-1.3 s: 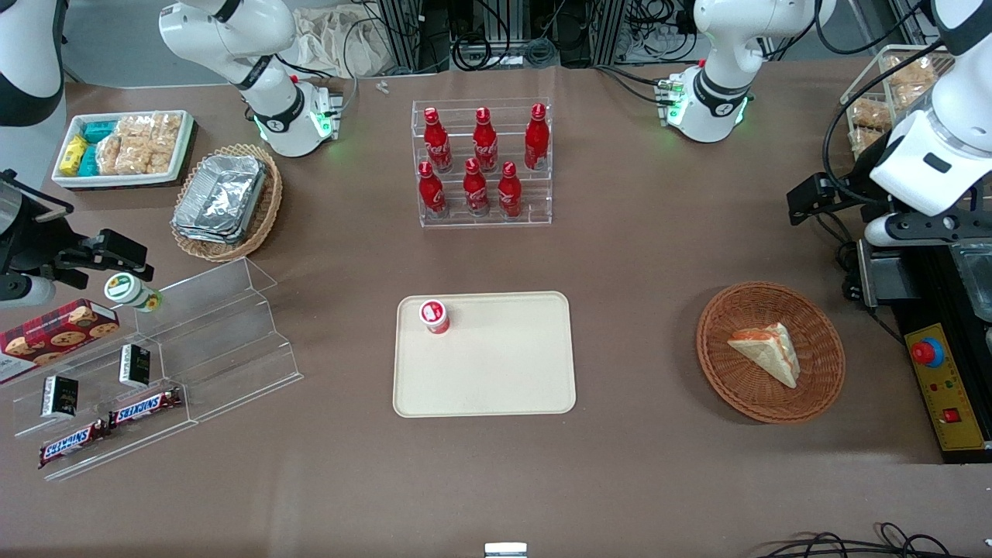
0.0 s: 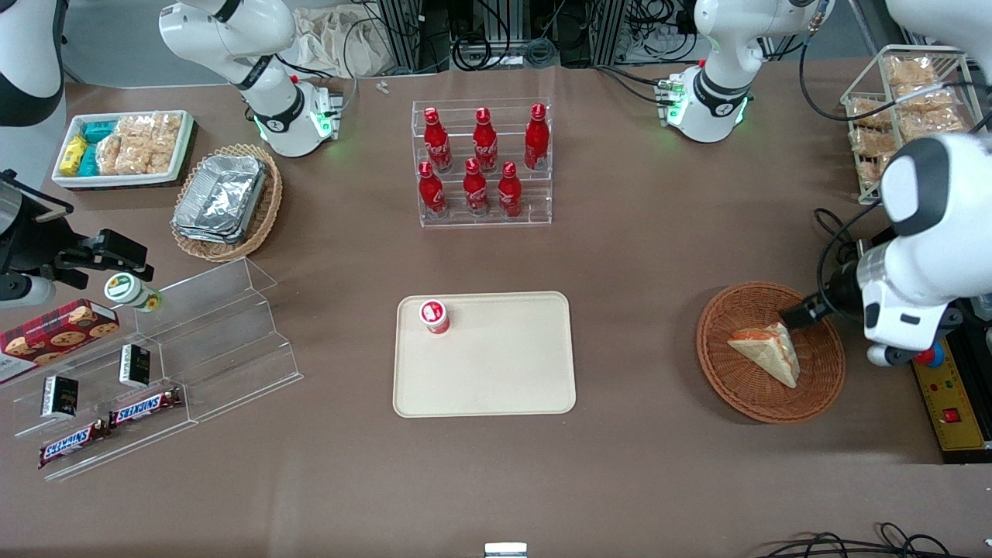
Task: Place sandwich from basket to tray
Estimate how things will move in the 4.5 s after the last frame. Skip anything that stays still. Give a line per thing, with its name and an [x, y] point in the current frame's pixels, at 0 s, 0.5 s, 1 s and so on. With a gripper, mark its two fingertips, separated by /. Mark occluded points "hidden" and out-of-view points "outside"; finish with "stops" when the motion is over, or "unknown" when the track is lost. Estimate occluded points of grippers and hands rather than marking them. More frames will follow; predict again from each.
triangular sandwich: [769, 352] [769, 352] [769, 352] [775, 353] [743, 308] [636, 314] [564, 338] [554, 345] stops
gripper: [785, 319]/[826, 292] [784, 350]/[809, 319] [763, 362]/[784, 331] [768, 356]/[777, 344] [763, 292]/[772, 288] [631, 292]/[642, 292] [550, 313]/[559, 313] [549, 332]/[558, 332] [539, 338]/[568, 337] [565, 318]/[616, 310]

